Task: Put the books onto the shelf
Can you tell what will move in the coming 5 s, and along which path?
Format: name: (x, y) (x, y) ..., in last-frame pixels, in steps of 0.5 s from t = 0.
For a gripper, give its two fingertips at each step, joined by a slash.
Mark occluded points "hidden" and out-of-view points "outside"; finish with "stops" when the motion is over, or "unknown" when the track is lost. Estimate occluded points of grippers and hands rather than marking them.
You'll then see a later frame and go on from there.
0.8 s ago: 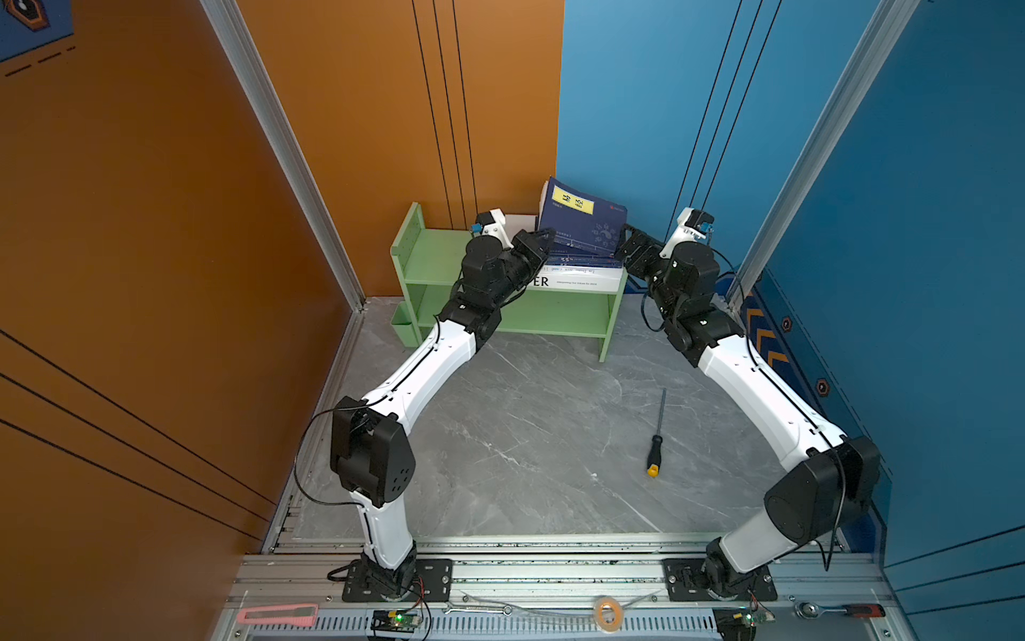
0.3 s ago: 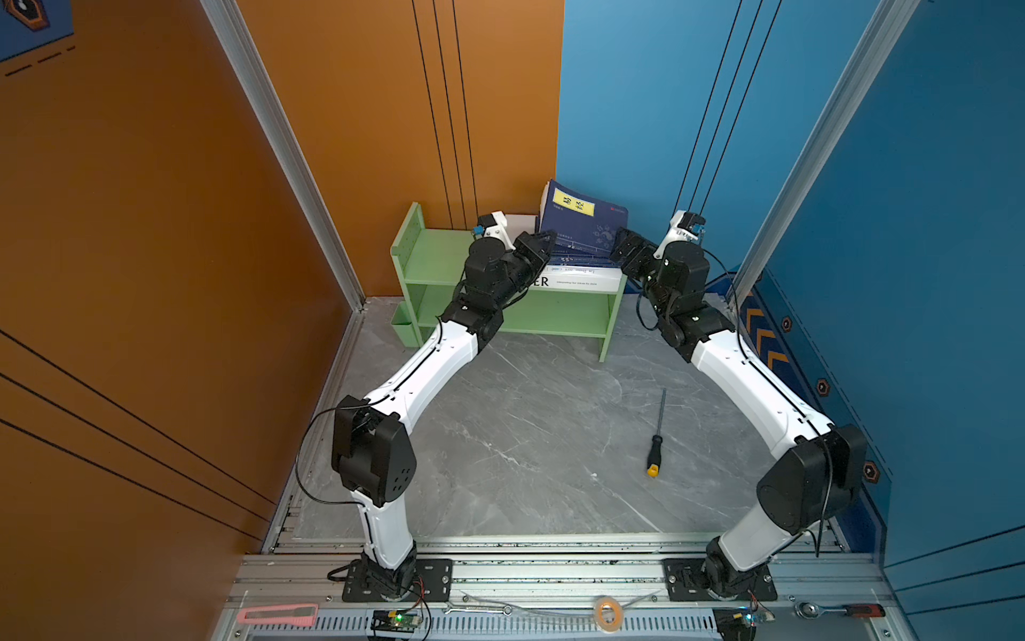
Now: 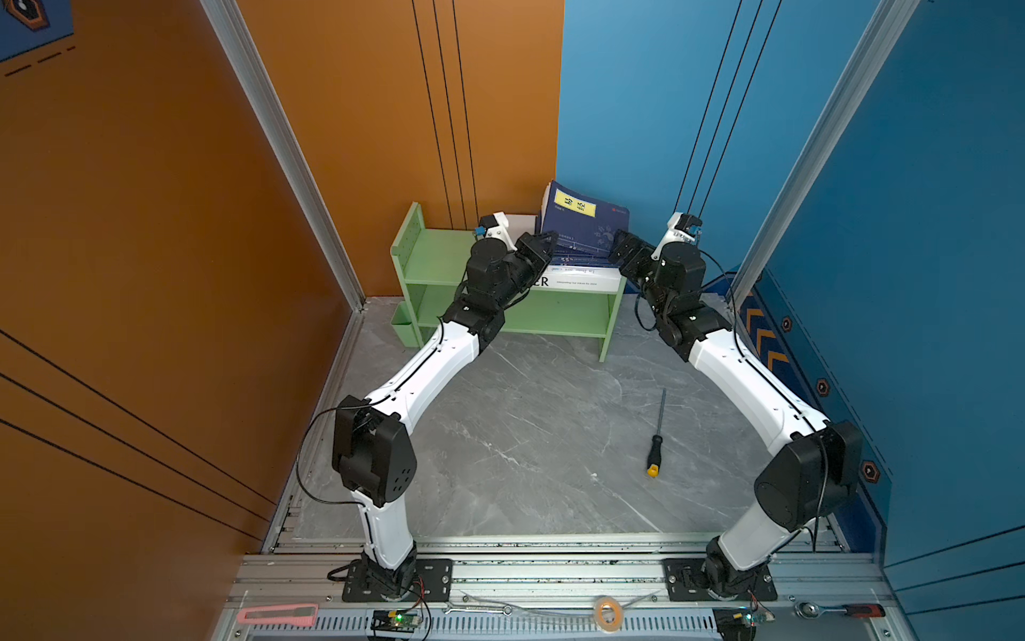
robot's left gripper: (555, 236)/(557, 234) (554, 241)/(557, 237) (527, 245)/(534, 235) (500, 244)/(513, 238) (507, 248)/(520, 250) (527, 253)/(540, 257) (533, 253)/(545, 256) (539, 252)/(550, 256) (538, 259)/(550, 263) (526, 257)/(539, 261) (516, 254)/(529, 257)
robot's right gripper: (619, 232)/(653, 250) (615, 237)/(647, 254) (615, 238)/(648, 255) (608, 227)/(642, 242) (626, 214)/(662, 223) (622, 253)/(661, 252) (622, 264)/(653, 261) (618, 264)/(646, 261) stops

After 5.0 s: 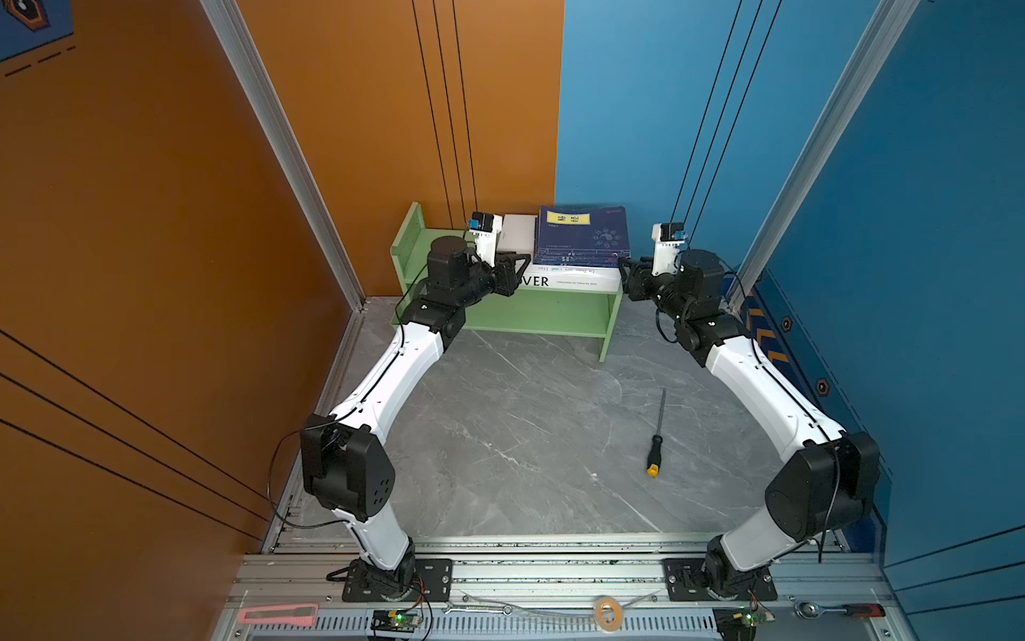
robot's left gripper: (515, 254)/(528, 257) (498, 259)/(517, 262) (431, 314)/(471, 314) (384, 392)/(425, 383) (392, 405)/(431, 399) (391, 385)/(430, 380) stops
robot's right gripper: (620, 261)/(641, 259) (620, 264)/(655, 263) (648, 312)/(692, 317) (688, 372)/(735, 386) (698, 392)/(744, 409) (694, 392)/(739, 406) (683, 386)/(724, 397) (673, 384)/(714, 393) stops

